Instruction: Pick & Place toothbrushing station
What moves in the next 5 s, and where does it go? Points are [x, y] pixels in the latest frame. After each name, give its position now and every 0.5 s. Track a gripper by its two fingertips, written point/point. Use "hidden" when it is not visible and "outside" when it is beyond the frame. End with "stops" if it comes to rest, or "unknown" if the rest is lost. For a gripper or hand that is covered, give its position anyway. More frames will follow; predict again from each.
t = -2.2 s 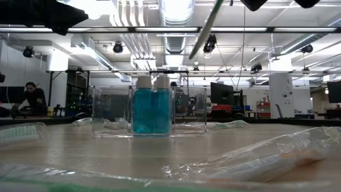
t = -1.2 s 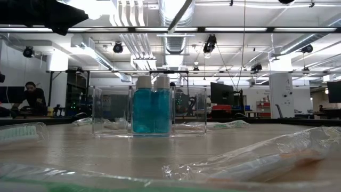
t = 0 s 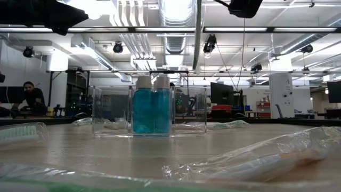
large green and white wrapped toothbrush: [199, 19] [178, 34] [180, 35] [181, 37] [183, 43] [189, 58] [193, 67] [194, 73] stops
robot's right gripper: outside outside outside outside outside [185, 10]/[185, 10] [195, 30]/[195, 29] [195, 31]/[196, 30] [195, 30]/[195, 30] [193, 28]/[194, 27] [193, 27]/[194, 27]

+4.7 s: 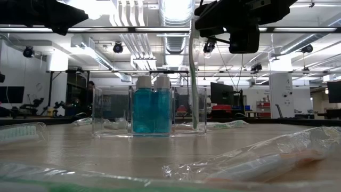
large green and white wrapped toothbrush: [193, 74] [193, 74] [176, 75] stops
robot's right gripper: [193, 27]/[194, 27] [191, 28]/[197, 26] [179, 3]/[188, 3] outside outside outside [187, 4]/[187, 17] [205, 34]/[209, 40] [223, 56]/[229, 61] [232, 73]/[240, 78] [234, 100]/[243, 104]

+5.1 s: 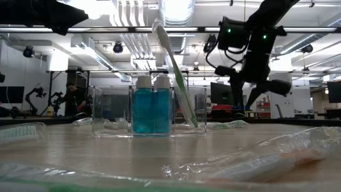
small green and white wrapped toothbrush: [222, 125] [222, 125] [221, 124] [220, 122] [221, 116] [215, 95] [199, 68] [187, 55] [184, 45] [186, 48] [183, 47]
robot's right gripper: [236, 107]/[245, 110] [236, 116]/[244, 119] [233, 126]/[239, 129] [235, 128]/[237, 128] [235, 124]/[235, 125] [218, 91]/[218, 91] [190, 49]/[191, 49] [174, 31]/[174, 32] [171, 10]/[171, 10] [172, 14]/[172, 14] [168, 8]/[168, 9]

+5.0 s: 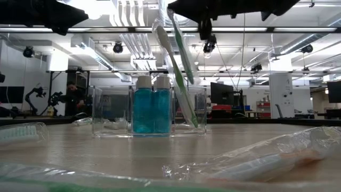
small green and white wrapped toothbrush: [183, 47] [177, 62] [182, 85] [181, 89] [182, 90] [179, 91] stops
robot's right gripper: [168, 8]/[168, 9] [152, 25]/[152, 25] [160, 44]/[160, 44] [163, 49]/[163, 49] [163, 48]/[166, 55] [171, 34]/[175, 40] [186, 26]/[189, 32] [185, 33]/[190, 39] [186, 33]/[190, 39] [186, 24]/[188, 30] outside

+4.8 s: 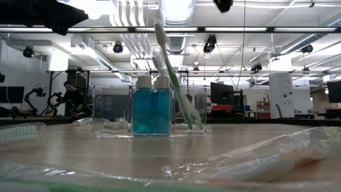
robot's left gripper: [92, 23]/[89, 19] [92, 23]/[89, 19] [92, 23]/[89, 19] [92, 23]/[89, 19] [92, 23]/[89, 19] [91, 23]/[88, 18] [95, 31]/[95, 24] [98, 46]/[101, 44] [100, 64]/[105, 62] [95, 68]/[100, 67] [87, 81]/[92, 80]

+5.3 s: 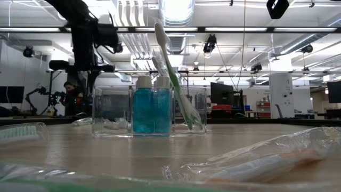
robot's left gripper: [86, 90]/[92, 91] [87, 98]/[97, 98] [86, 105]/[95, 106] [86, 107]/[96, 107] [79, 111]/[90, 112] [77, 111]/[88, 113] [76, 122]/[86, 123] stops

